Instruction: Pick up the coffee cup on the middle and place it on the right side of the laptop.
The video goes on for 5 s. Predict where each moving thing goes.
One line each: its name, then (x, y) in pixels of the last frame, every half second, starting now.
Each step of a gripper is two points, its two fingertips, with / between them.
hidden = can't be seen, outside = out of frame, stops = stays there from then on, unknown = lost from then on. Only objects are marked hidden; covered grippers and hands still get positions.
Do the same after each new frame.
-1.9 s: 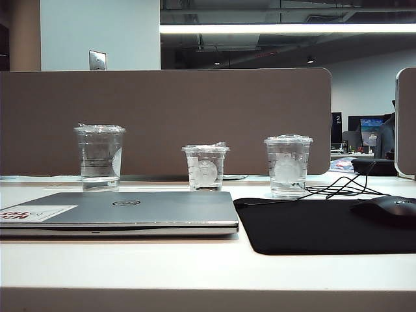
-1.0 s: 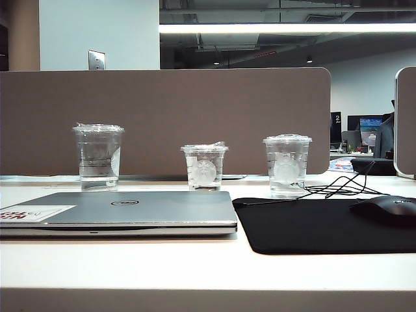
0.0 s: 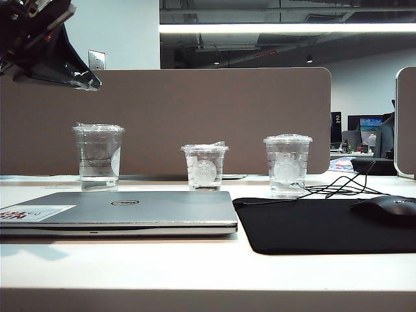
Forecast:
robot's right gripper: outside (278, 91)/(305, 116) (210, 159)/(240, 167) (193, 171)/(225, 174) (192, 173)/(226, 174) (189, 172)/(222, 174) (186, 178)/(218, 180) (185, 180)/(218, 182) (185, 174)/(217, 177) (190, 175)/(212, 176) (189, 171)/(210, 175)

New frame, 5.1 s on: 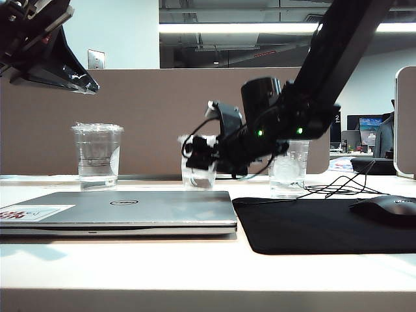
clear plastic lidded cup: (199, 162) (204, 139) (228, 129) (260, 147) (275, 166) (273, 171) (272, 177) (271, 180) (267, 180) stops
robot's left gripper: (97, 90)/(97, 90) (97, 90)/(97, 90) (96, 95)/(96, 95) (96, 95)/(96, 95) (96, 94)/(96, 94) (96, 95)/(96, 95) (95, 100)/(95, 100) (96, 94)/(96, 94) (118, 88)/(118, 88) (119, 87)/(119, 87) (116, 95)/(116, 95)
robot's right gripper: (189, 165)/(210, 169) (195, 135)/(213, 140) (218, 132)/(239, 137) (248, 152)/(272, 156) (263, 170)/(288, 172) (260, 174)/(285, 176) (261, 182)/(285, 184) (258, 186)/(284, 188) (253, 186)/(281, 189) (248, 187)/(289, 192) (259, 169)/(301, 174)

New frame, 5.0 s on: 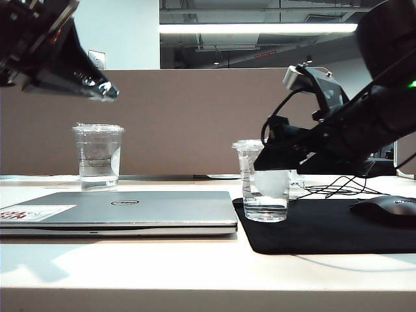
robot's left gripper: (115, 97)/(115, 97) (103, 102)/(103, 102) (68, 92)/(68, 92) outside outside outside outside outside stops
robot's right gripper: (259, 169)/(302, 174) (288, 158)/(334, 164) (340, 101)/(342, 102) (351, 62)/(352, 62) (350, 46)/(351, 47) (351, 45)/(352, 46) (369, 72)/(370, 72) (371, 61)/(372, 61) (371, 62)/(372, 62) outside outside

